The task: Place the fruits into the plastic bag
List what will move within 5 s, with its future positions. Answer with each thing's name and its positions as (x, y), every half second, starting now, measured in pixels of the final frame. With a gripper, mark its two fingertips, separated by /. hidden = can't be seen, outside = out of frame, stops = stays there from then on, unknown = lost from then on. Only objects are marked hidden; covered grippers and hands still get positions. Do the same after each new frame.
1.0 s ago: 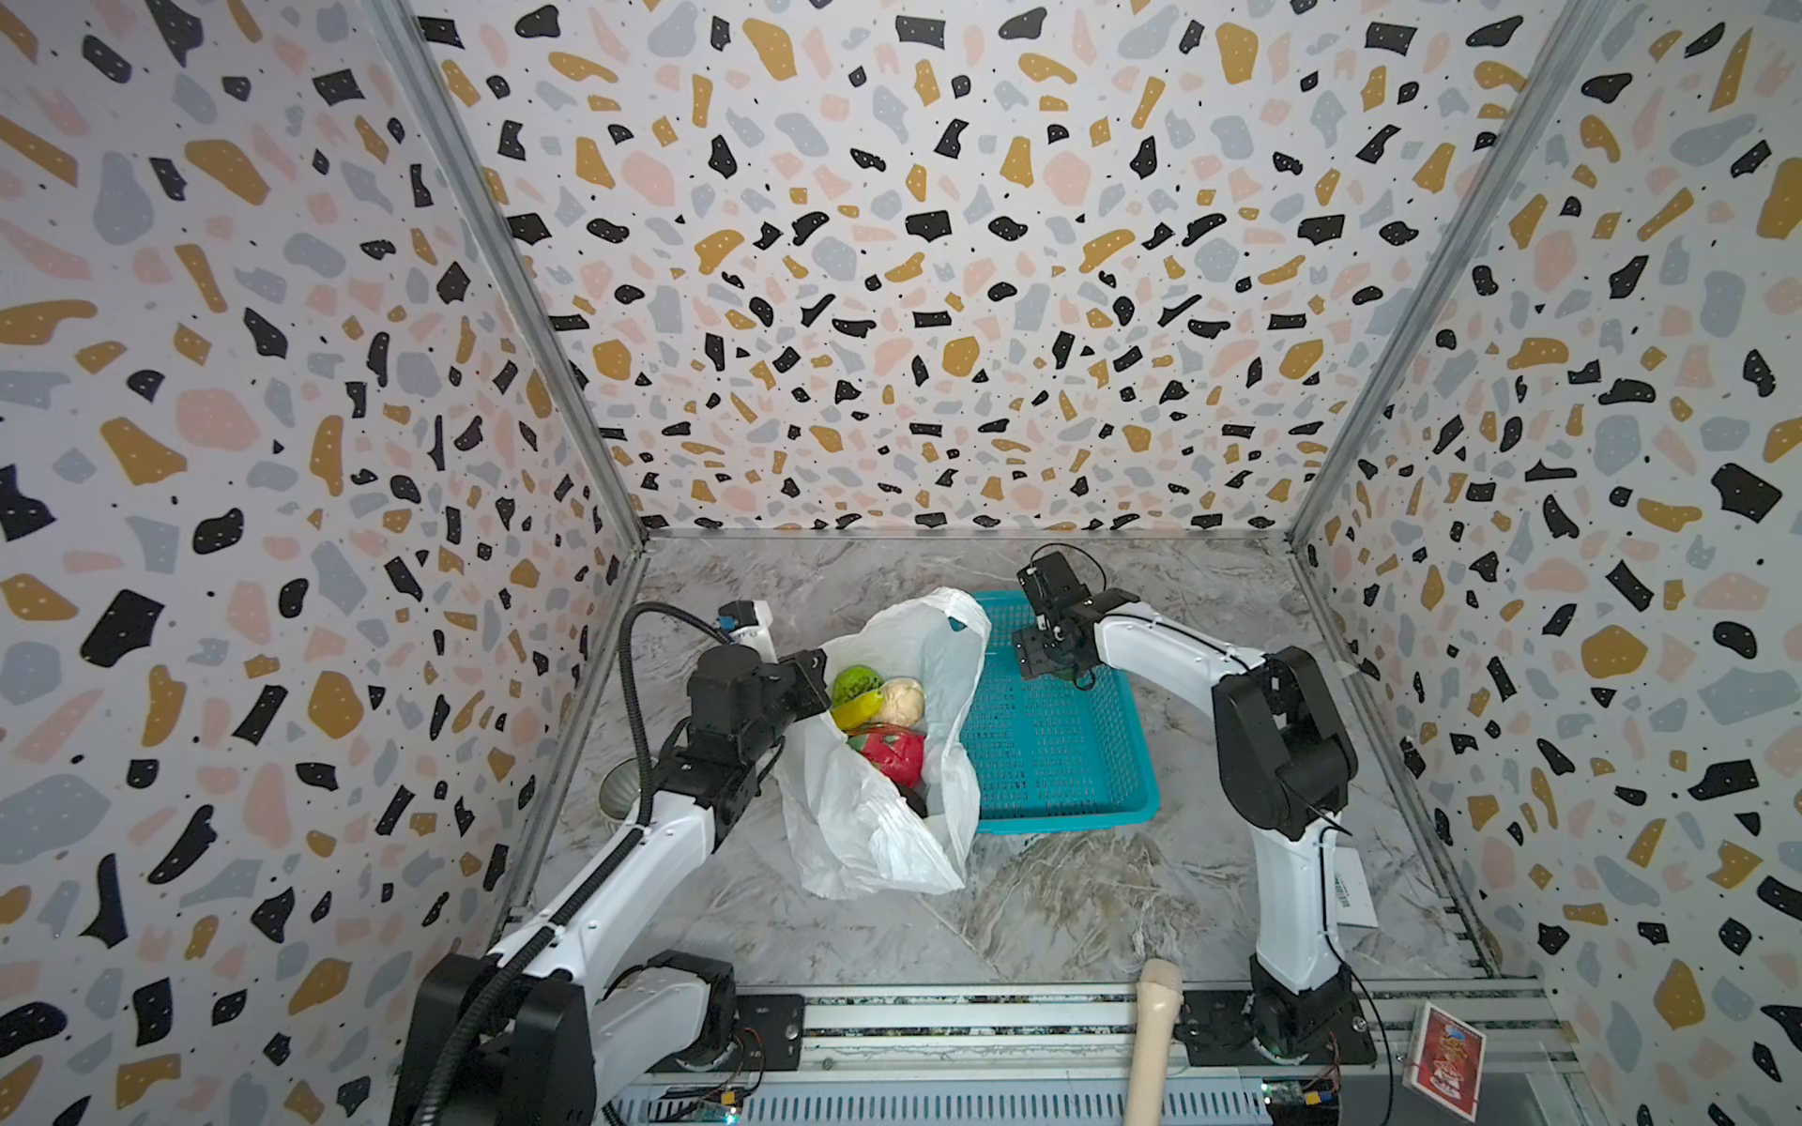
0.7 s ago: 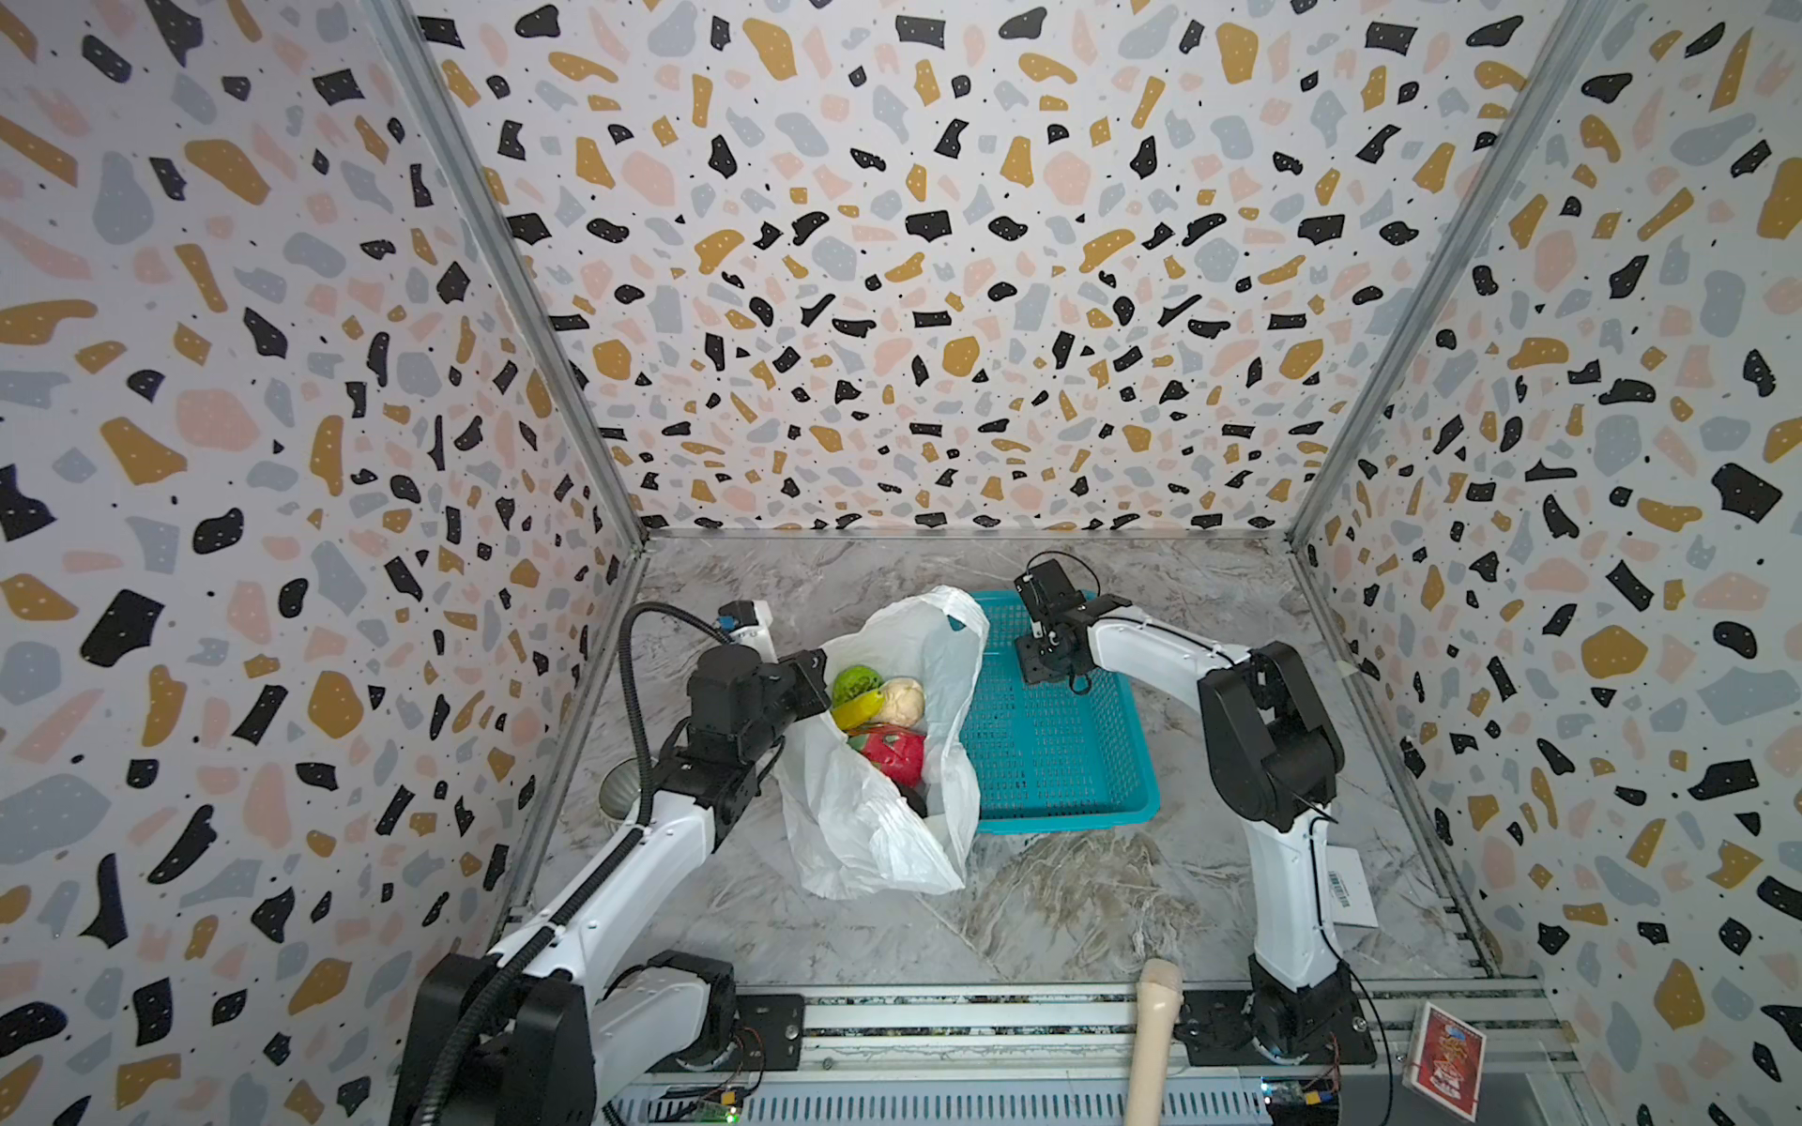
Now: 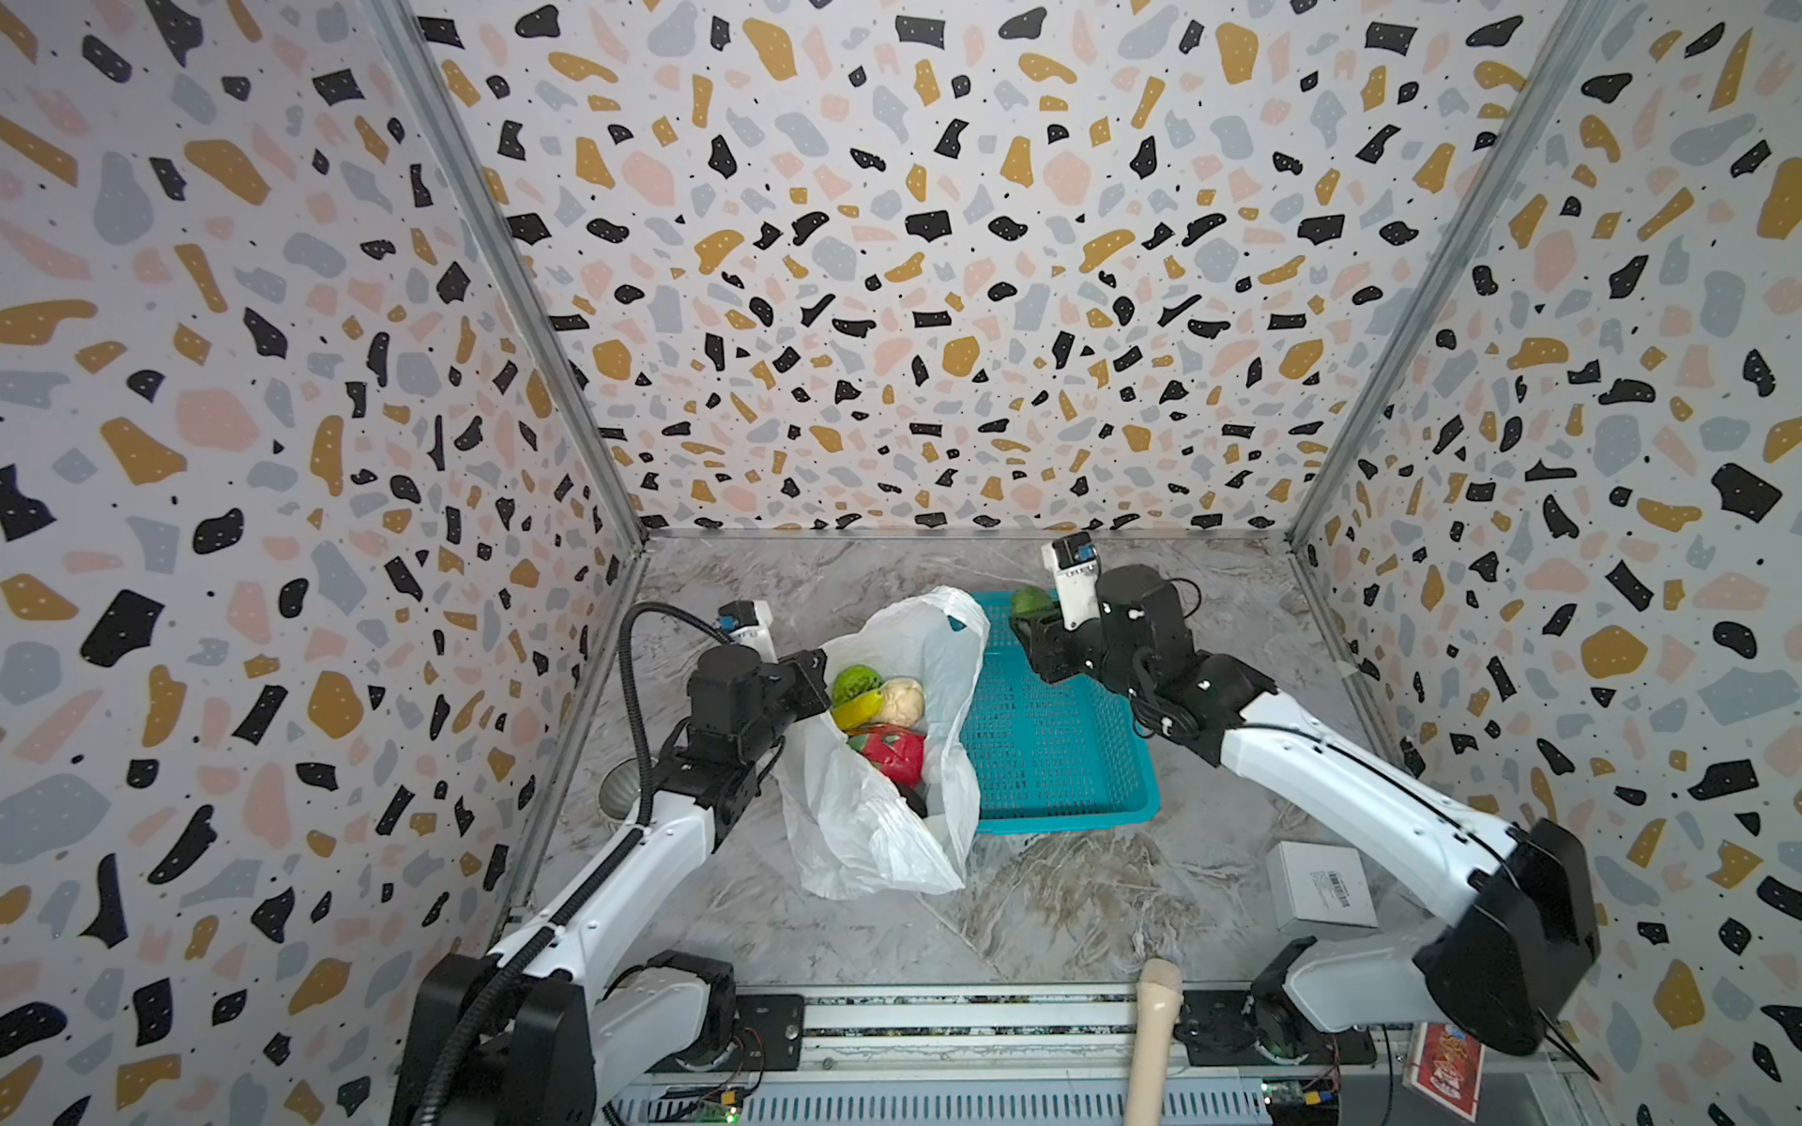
white plastic bag: (884, 754) (884, 754) (884, 756) (884, 754) (885, 753) (893, 738) (915, 710) (948, 680) stops
teal plastic basket: (1050, 712) (1050, 712) (1050, 712) (1050, 712) (1050, 712) (1052, 712) (1060, 710) (1104, 698) stops
small dark green fruit: (1031, 605) (884, 701) hidden hidden hidden hidden hidden hidden (904, 653) stops
bumpy light green fruit: (853, 687) (853, 687) (853, 687) (853, 687) (853, 687) (853, 687) hidden (919, 636) stops
yellow fruit: (859, 709) (859, 709) (859, 709) (859, 709) (859, 709) (865, 706) (887, 692) (924, 668) stops
round beige fruit: (901, 701) hidden hidden (901, 701) (901, 701) (904, 693) (916, 665) (960, 637) (960, 654) stops
red dragon fruit: (890, 754) (890, 754) (890, 754) (890, 754) (890, 754) (895, 747) (905, 731) (947, 710) (954, 697) hidden hidden
left gripper: (828, 659)/(828, 667) (828, 659)/(828, 667) (828, 660)/(828, 668) (828, 662)/(828, 670) (828, 662)/(828, 670) (841, 655)/(841, 663) (889, 628)/(889, 637) (900, 604)/(901, 621) (884, 585)/(889, 642) (761, 608)/(794, 658) (693, 670)/(738, 690)
right gripper: (1014, 619)/(1045, 605) (876, 718)/(898, 695) (929, 719)/(953, 756) (962, 677)/(985, 721) (937, 719)/(966, 748) (955, 688)/(965, 700) (999, 627)/(1003, 644) (1034, 597)/(1039, 620) (1053, 597)/(1069, 654) (1164, 616)/(1168, 658) (1182, 687)/(1216, 692)

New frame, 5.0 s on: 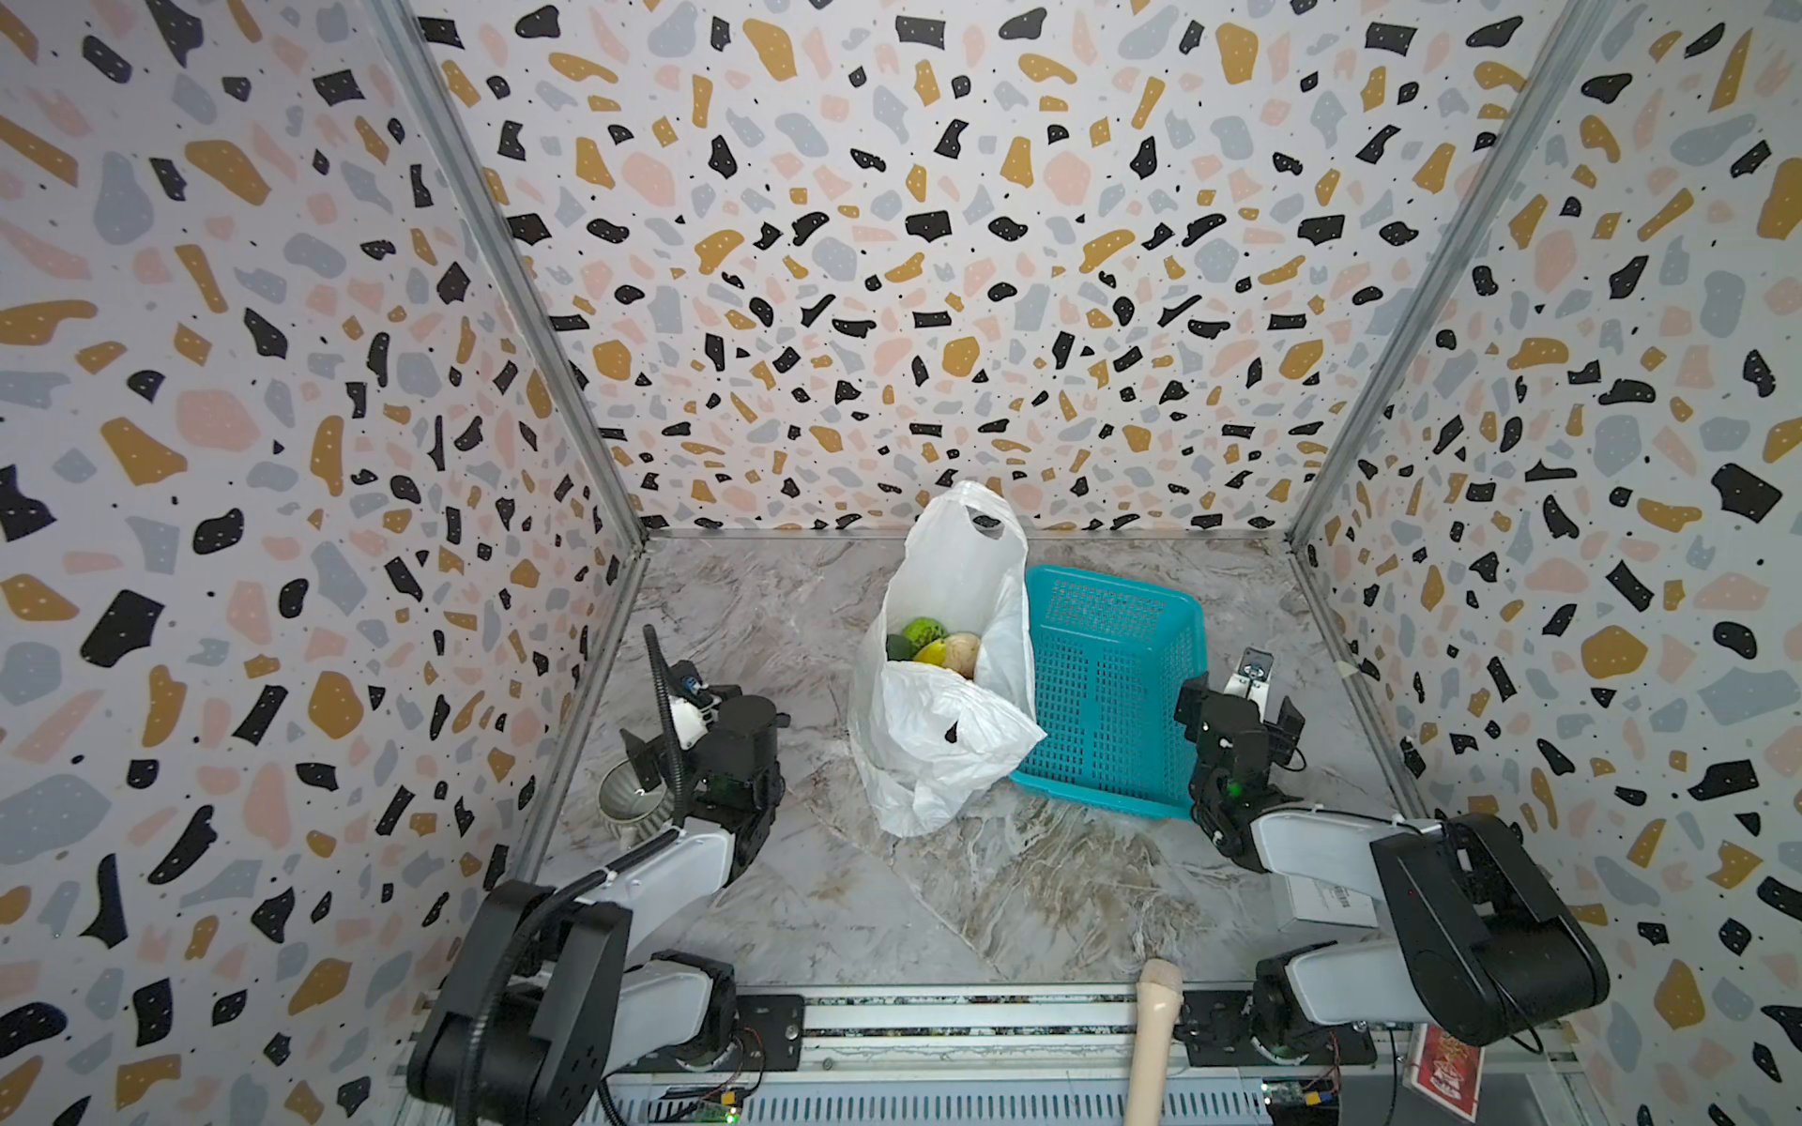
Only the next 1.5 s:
left gripper: (693, 670)/(738, 690) (690, 662)/(738, 684) (714, 685)/(763, 691) (730, 699)/(776, 694)

